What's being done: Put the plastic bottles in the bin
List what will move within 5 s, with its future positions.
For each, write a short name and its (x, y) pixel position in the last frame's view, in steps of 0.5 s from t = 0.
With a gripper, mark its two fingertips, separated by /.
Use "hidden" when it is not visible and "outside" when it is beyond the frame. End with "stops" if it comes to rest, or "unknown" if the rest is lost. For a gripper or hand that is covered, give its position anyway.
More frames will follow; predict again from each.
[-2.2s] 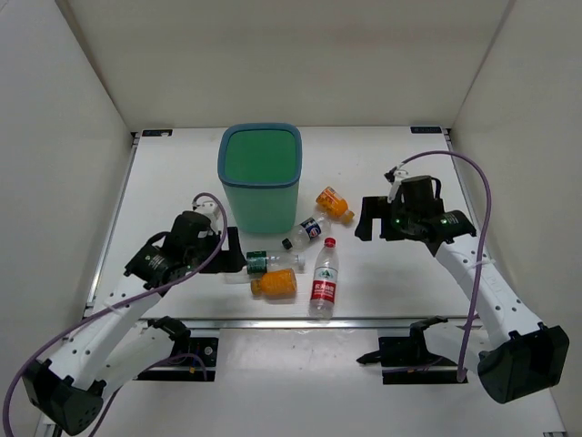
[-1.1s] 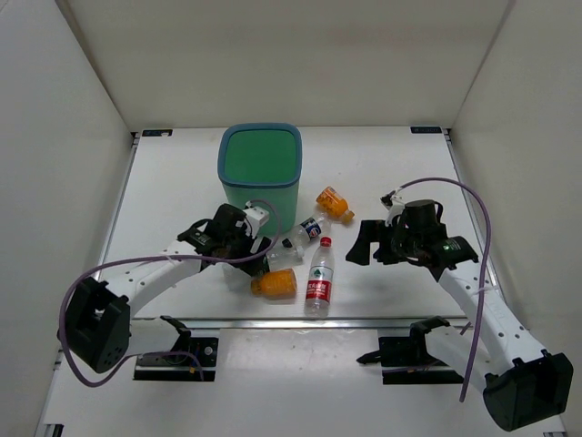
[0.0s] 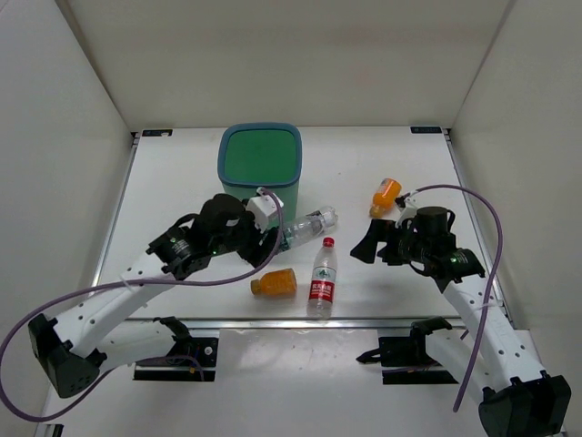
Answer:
clear bottle with green label: (296, 233) (291, 133) (276, 131) hidden (270, 174) (276, 177) stops
orange bottle with printed label: (385, 198) (399, 221) (400, 236) (406, 239) (406, 235) (406, 223) (381, 178) (296, 128) hidden hidden hidden
robot's left gripper: (260, 231)/(276, 250) (256, 127)/(281, 139) (242, 129)/(275, 136) (231, 161)/(262, 166) (225, 229)/(253, 230) (219, 230)/(246, 230) (213, 235)/(241, 234) (194, 238)/(224, 230) (191, 234)/(223, 230) (247, 255)/(271, 269) (264, 271)/(281, 291)
robot's right gripper: (352, 252)/(378, 253) (357, 247)/(384, 250) (379, 233)/(409, 241) (403, 230)/(435, 247) (404, 224)/(426, 251) (408, 211)/(425, 237) (402, 195)/(416, 208) (273, 102)/(292, 99) (239, 147)/(266, 138) (315, 146)/(348, 144) (411, 209)/(443, 225)

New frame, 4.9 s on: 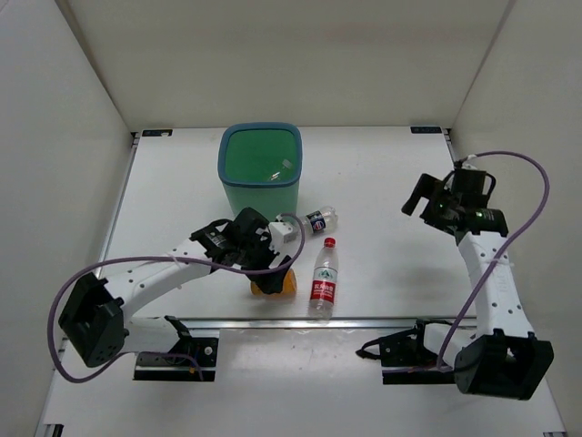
plain orange bottle: (275, 283) (279, 285) (299, 213) (251, 115) (250, 162) (243, 175) stops
clear bottle with red label and cap: (325, 278) (328, 279) (324, 278) (328, 279) (326, 278) (327, 276) (315, 222) (278, 114) (249, 167) (247, 174) (247, 174)
robot's left gripper: (262, 269)/(281, 289) (269, 281)/(282, 299) (284, 215)/(303, 233) (238, 125)/(264, 127) (240, 136)/(273, 140) (195, 235)/(226, 231) (192, 244)/(223, 239) (198, 252)/(228, 248) (195, 248)/(226, 244) (194, 244)/(225, 241) (190, 241)/(222, 237)
robot's right gripper: (406, 208)/(438, 223) (409, 218)/(441, 234) (391, 229)/(423, 242) (378, 232)/(409, 243) (343, 245)/(374, 248) (312, 263)/(343, 264) (317, 218)/(332, 218) (266, 93)/(283, 89) (252, 125)/(286, 113) (335, 201)/(369, 208) (320, 208)/(348, 221)

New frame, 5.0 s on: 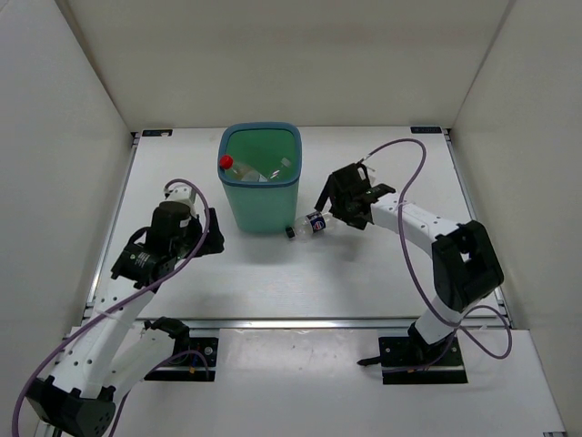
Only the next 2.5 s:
small clear bottle with blue label: (312, 224) (313, 225) (314, 229) (326, 151) (281, 145) (251, 166)
robot's left gripper: (191, 241)/(222, 238) (185, 226)/(217, 223) (181, 225)/(214, 221) (182, 230)/(214, 225) (180, 224)/(212, 217) (179, 222)/(210, 213)
robot's right gripper: (320, 209)/(349, 222) (314, 213)/(337, 228) (316, 216)/(334, 227) (353, 124)/(374, 134) (265, 111)/(290, 107) (290, 115)/(328, 106)

